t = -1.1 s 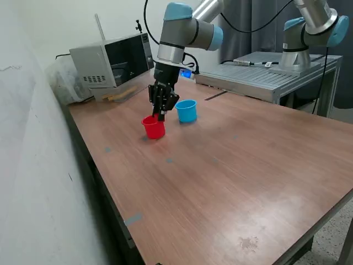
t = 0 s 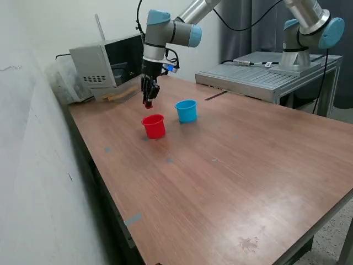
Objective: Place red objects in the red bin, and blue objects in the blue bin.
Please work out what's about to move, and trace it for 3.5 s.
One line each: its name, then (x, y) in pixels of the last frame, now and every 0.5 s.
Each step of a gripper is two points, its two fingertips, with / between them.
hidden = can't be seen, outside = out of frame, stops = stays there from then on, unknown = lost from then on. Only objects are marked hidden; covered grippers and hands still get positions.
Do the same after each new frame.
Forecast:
gripper: (147, 105)/(147, 105) (149, 107)/(149, 107) (148, 100)/(156, 108) (166, 63)/(178, 68) (208, 5)/(225, 8) outside outside outside

